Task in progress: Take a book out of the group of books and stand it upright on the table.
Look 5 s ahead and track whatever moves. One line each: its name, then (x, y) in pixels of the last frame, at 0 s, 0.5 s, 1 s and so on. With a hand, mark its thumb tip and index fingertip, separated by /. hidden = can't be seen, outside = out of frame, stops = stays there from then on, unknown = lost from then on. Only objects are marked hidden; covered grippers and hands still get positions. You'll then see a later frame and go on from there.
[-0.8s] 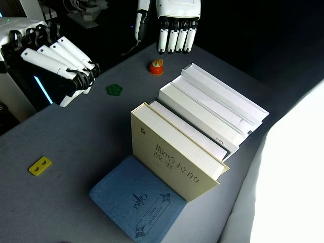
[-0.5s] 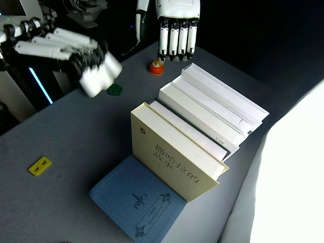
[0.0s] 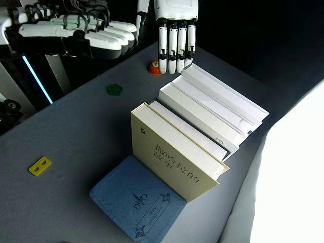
black hardcover book: (183, 144) (183, 144) (183, 144) (183, 144) (183, 144) (183, 144) (178, 140) (166, 132) (157, 126) (149, 123) (143, 121)
left robot hand: (83, 39)/(136, 28) (104, 64)/(159, 61) (118, 76)/(172, 73) (128, 87)/(175, 92) (127, 89)/(167, 105) (125, 89)/(164, 108) (111, 83)/(153, 102) (94, 71)/(137, 91) (85, 71)/(126, 89) (84, 78)/(120, 94) (81, 83)/(114, 98)

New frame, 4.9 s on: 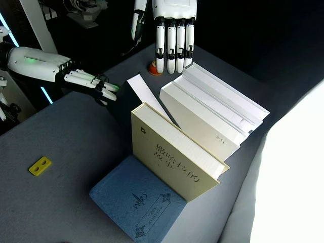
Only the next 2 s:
black hardcover book: (143, 120) (141, 124) (139, 128) stops
left robot hand: (83, 84)/(115, 98) (76, 83)/(109, 98) (70, 83)/(102, 98) (65, 80)/(88, 95) (62, 76)/(75, 92)
right robot hand: (135, 41)/(160, 72) (134, 41)/(160, 73) (134, 41)/(160, 73) (134, 42)/(156, 67) (133, 43)/(153, 61)

